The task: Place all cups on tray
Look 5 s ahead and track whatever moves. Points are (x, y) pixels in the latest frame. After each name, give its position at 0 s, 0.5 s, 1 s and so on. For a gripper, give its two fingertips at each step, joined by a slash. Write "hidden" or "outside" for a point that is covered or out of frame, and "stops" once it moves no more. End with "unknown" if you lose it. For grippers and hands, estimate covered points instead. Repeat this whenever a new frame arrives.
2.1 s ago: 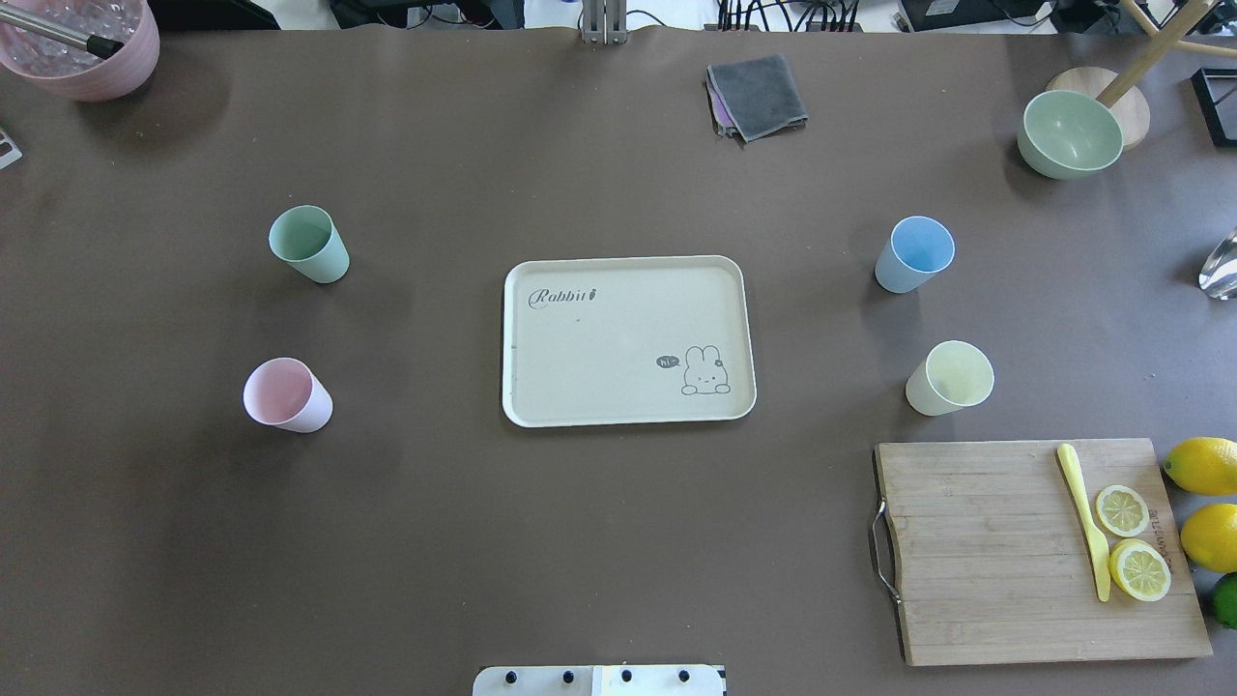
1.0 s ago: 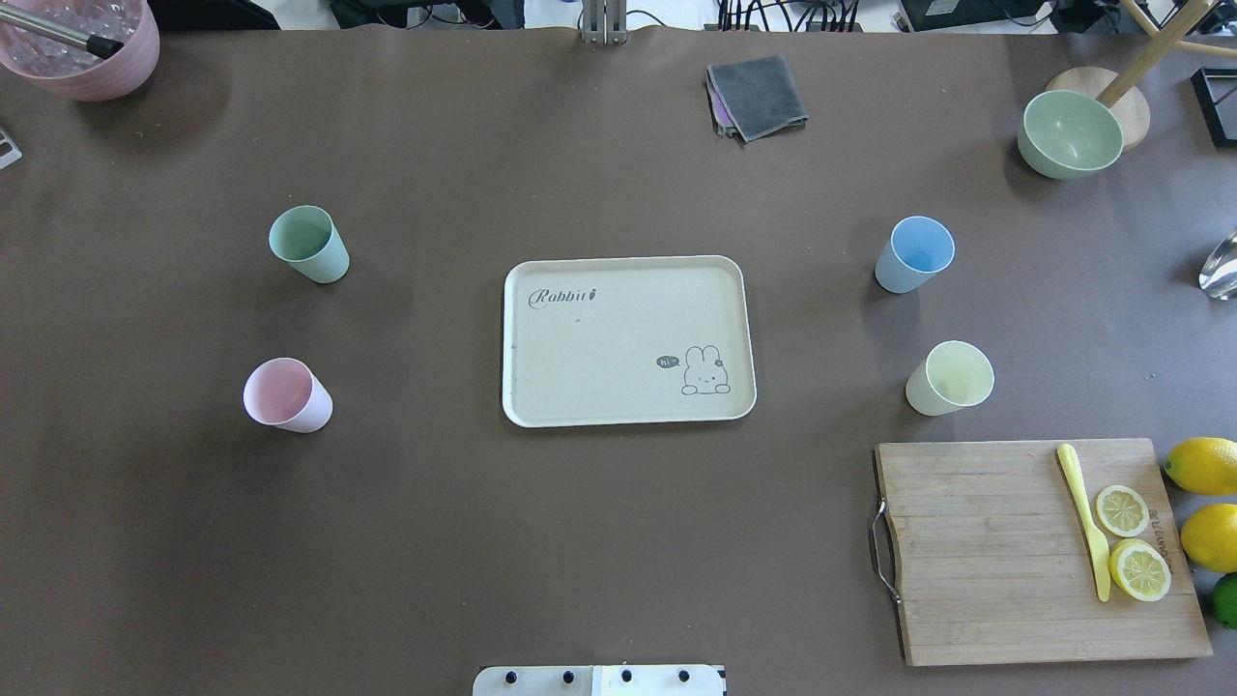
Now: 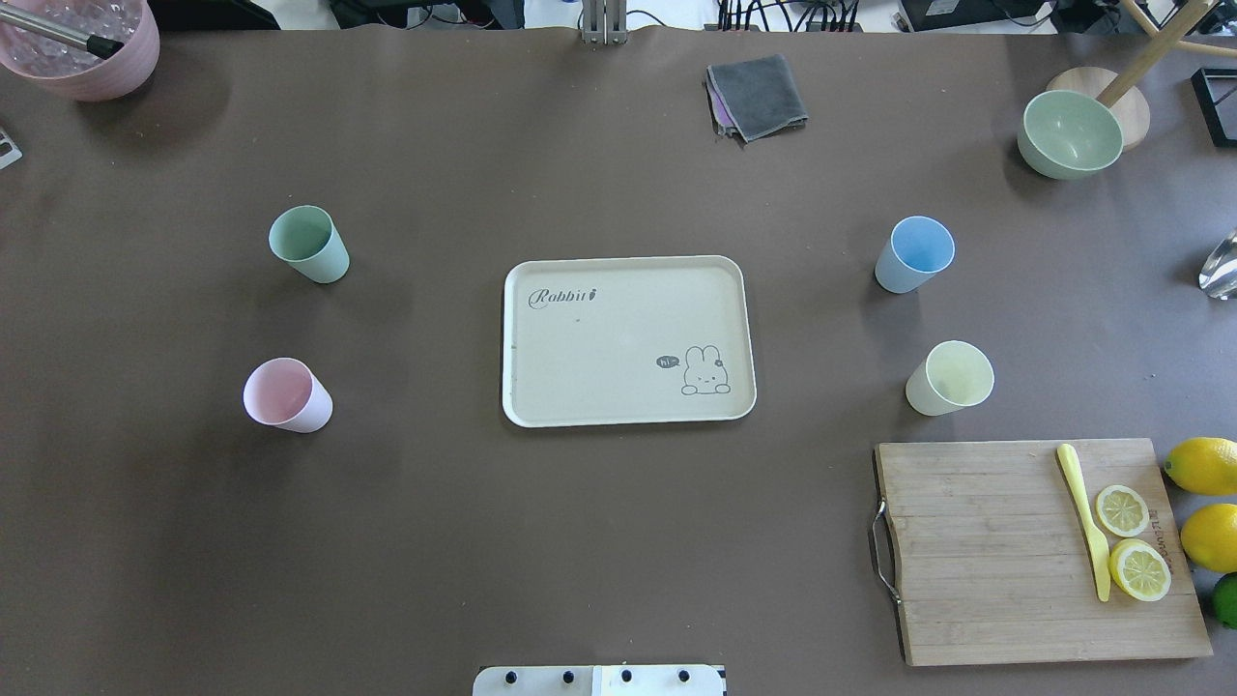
robot's left gripper: outside outside outside outside outside outside (15, 169)/(81, 178) (70, 183)/(137, 185) (85, 193)/(152, 194) (123, 227)/(188, 231) (184, 316)/(249, 322)
robot's right gripper: outside outside outside outside outside outside (1069, 241)/(1138, 250) (963, 307)/(1030, 308) (941, 364)/(1005, 363) (956, 379)/(1021, 378) (957, 382)/(1022, 381)

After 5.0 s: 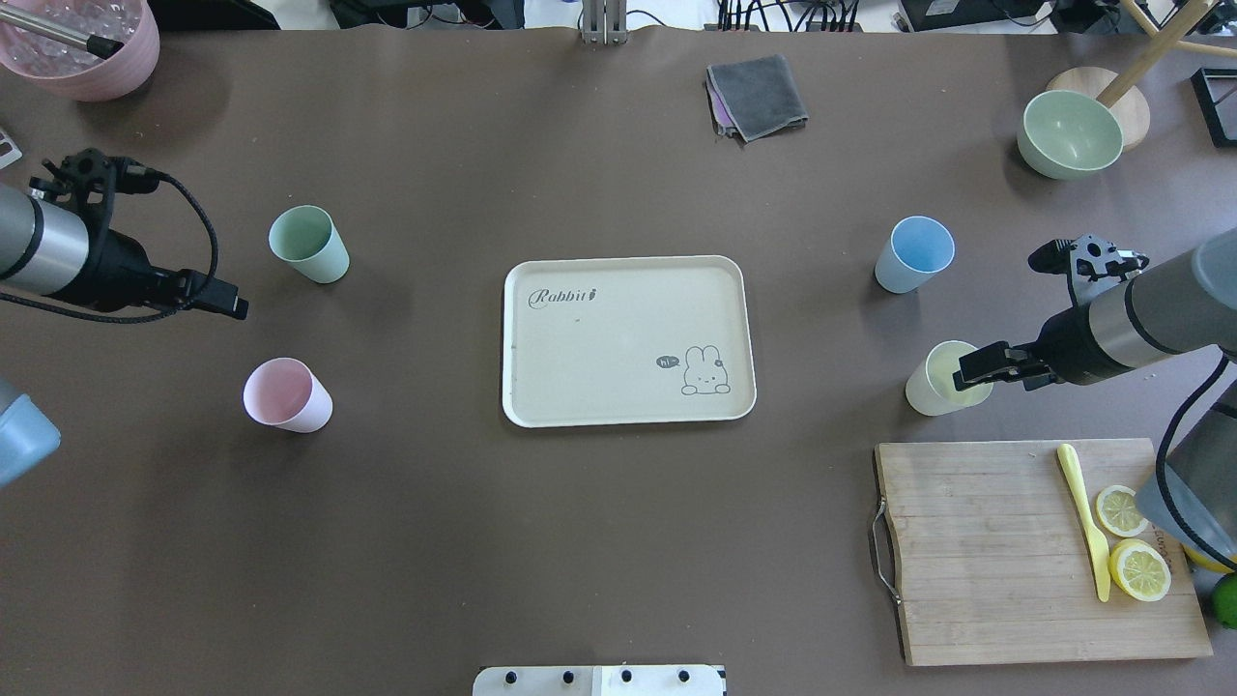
pink cup: (288, 394) (288, 394) (288, 394) (288, 394) (288, 394) (293, 391) (356, 360) (434, 327) (509, 339) (559, 372) (559, 379)
pale yellow cup: (951, 377) (951, 377) (926, 378) (897, 317) (859, 297) (809, 304) (753, 330) (709, 352) stops
robot's left gripper: (184, 316)/(249, 322) (191, 341)/(255, 348) (190, 343)/(253, 350) (198, 350)/(261, 357) (231, 378)/(290, 385) (263, 386)/(274, 388) (325, 363)/(327, 363) (405, 325)/(407, 325) (489, 338)/(491, 338) (534, 379)/(536, 379) (530, 381)/(532, 381)
robot's right gripper: (957, 382)/(1022, 381) (953, 387)/(1000, 386) (950, 379)/(952, 379) (923, 326)/(926, 326) (880, 302)/(882, 303) (829, 314)/(832, 314) (781, 344)/(784, 344) (727, 360)/(729, 360) (721, 330)/(753, 333) (772, 231)/(844, 248) (903, 207)/(977, 209)

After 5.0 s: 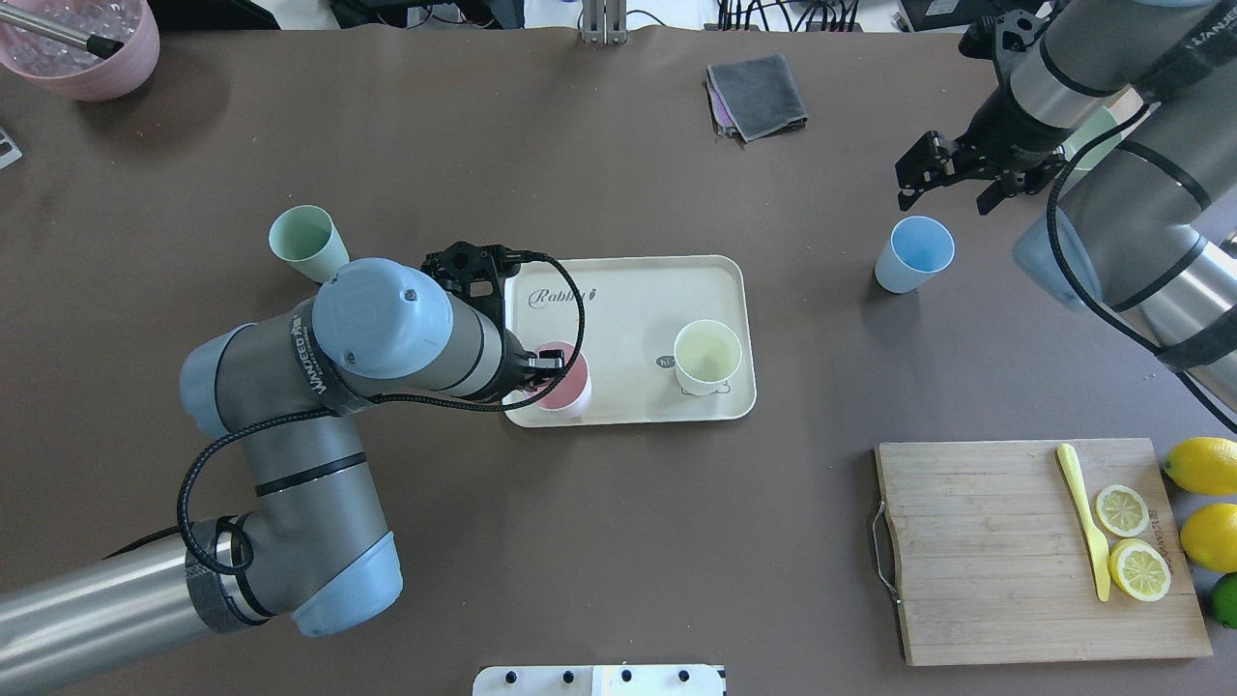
blue cup: (914, 253) (914, 253) (914, 253) (914, 253) (914, 253) (914, 253) (911, 251) (903, 247) (895, 242) (798, 217) (725, 253)
robot's left gripper: (530, 381)/(532, 381) (527, 381)/(529, 381) (523, 383)/(525, 383) (528, 388)/(530, 388) (529, 380)/(531, 380) (524, 363)/(526, 363) (526, 358)/(531, 358) (491, 351)/(559, 347) (458, 295)/(532, 295) (333, 197)/(406, 209) (242, 155)/(309, 174)
robot's right gripper: (903, 207)/(977, 209) (947, 245)/(1017, 239) (932, 259)/(1000, 253) (928, 264)/(996, 259) (924, 267)/(992, 262) (922, 270)/(990, 264) (920, 271)/(987, 265) (923, 260)/(951, 258) (898, 223)/(900, 223) (818, 214)/(820, 215) (752, 257)/(754, 257)

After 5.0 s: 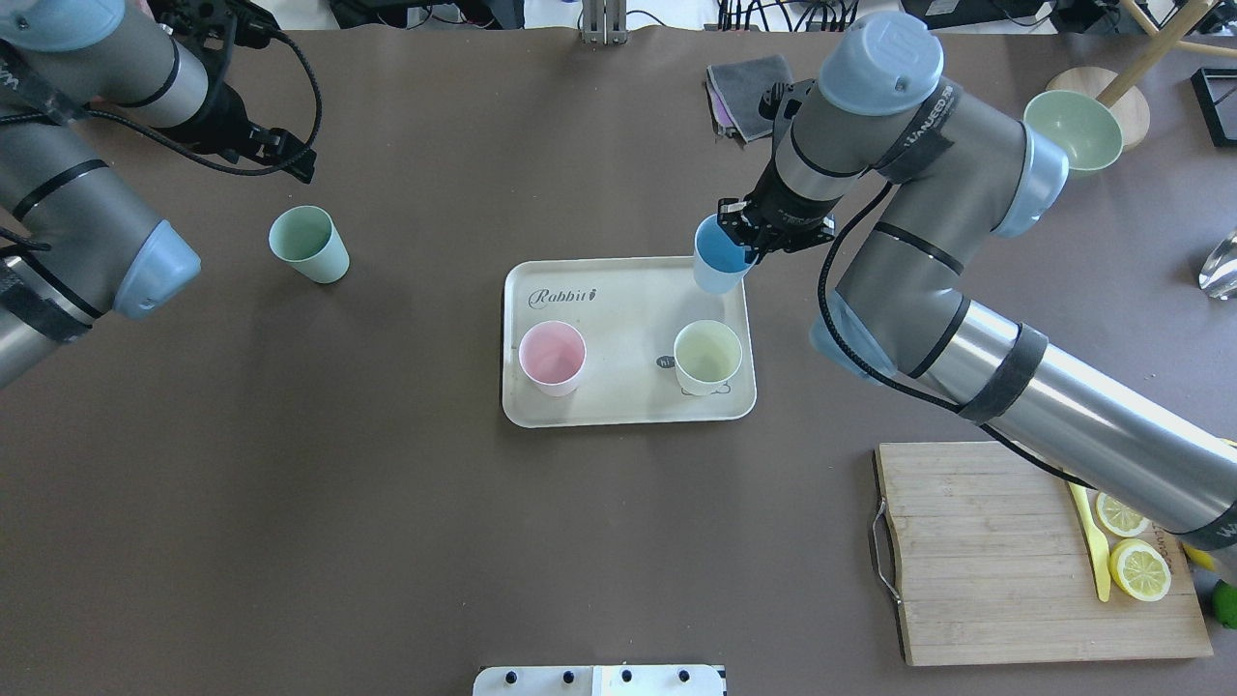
green cup: (309, 244) (309, 244) (309, 244) (309, 244) (310, 242) (323, 225) (382, 182) (513, 230) (559, 282) stops
blue cup: (725, 253) (697, 271) stops
robot's left gripper: (242, 155)/(309, 174) (218, 162)/(281, 182) (223, 182)/(285, 201) (238, 209)/(299, 226) (263, 230)/(305, 242) (290, 218)/(292, 218) (355, 173)/(356, 173) (488, 231)/(490, 231) (533, 285)/(535, 285) (507, 272)/(532, 272) (334, 165)/(405, 167)
robot's right gripper: (752, 257)/(754, 257) (722, 277)/(725, 277) (718, 276)/(721, 276) (714, 269)/(728, 271) (709, 220)/(774, 235) (767, 190)/(839, 210) (879, 207)/(953, 217) (982, 224)/(1056, 226) (1065, 242)/(1139, 241) (1143, 244)/(1219, 246) (1223, 217)/outside

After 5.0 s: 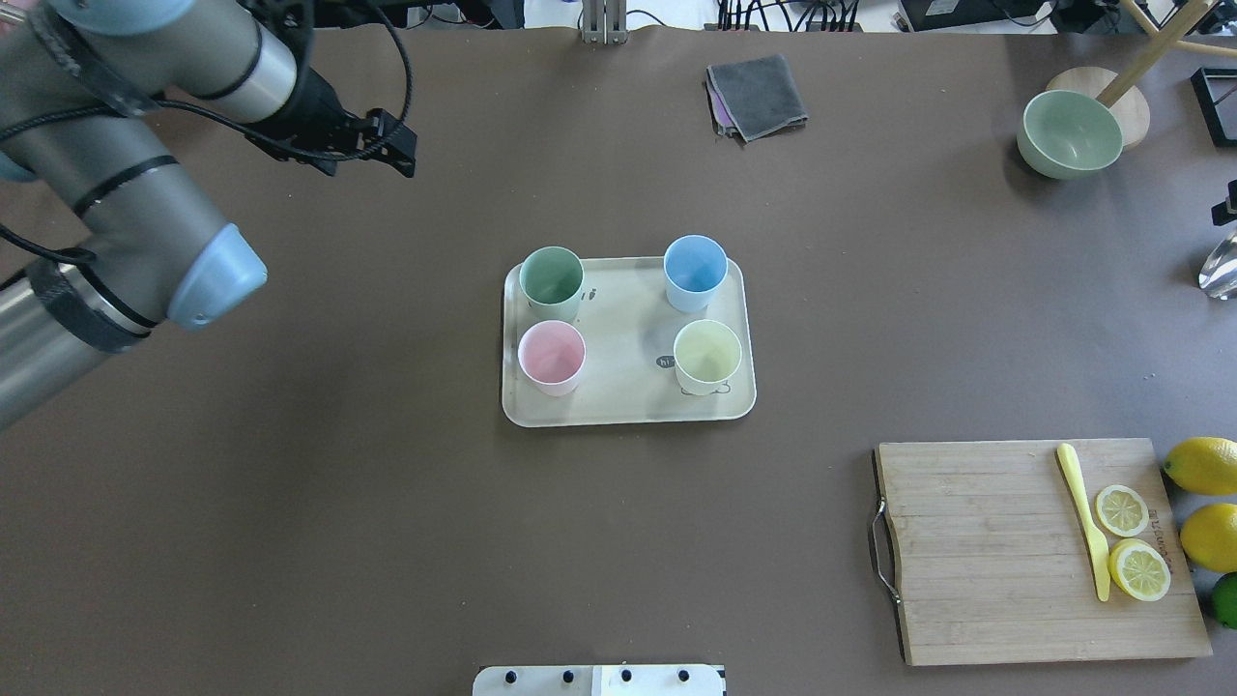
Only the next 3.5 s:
robot's left gripper: (334, 165)/(405, 167) (118, 88)/(192, 97) outside/(27, 133) outside outside outside outside outside
robot's right gripper: (1223, 217)/outside outside outside outside outside outside stops

